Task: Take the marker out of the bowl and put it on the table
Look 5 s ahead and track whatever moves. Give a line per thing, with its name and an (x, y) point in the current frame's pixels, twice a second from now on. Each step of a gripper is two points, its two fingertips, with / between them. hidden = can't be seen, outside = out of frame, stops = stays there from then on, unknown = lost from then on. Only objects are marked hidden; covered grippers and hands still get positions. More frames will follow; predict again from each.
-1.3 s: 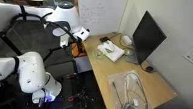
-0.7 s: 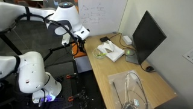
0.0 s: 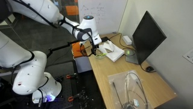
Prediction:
yellow-green marker: (102, 54) (102, 54) (102, 54) (102, 54) (102, 54) (105, 50) (108, 59) (108, 66) (107, 73) (107, 80) (103, 88)
gripper: (96, 55)/(98, 48) (100, 56)/(102, 51) (101, 55)/(102, 50) (102, 56)/(103, 52) (102, 56)/(103, 54) (106, 50)/(106, 49) (109, 60)/(110, 59) (105, 71)/(105, 70) (108, 73)/(108, 72) (111, 73)/(112, 69) (106, 67)/(109, 61)

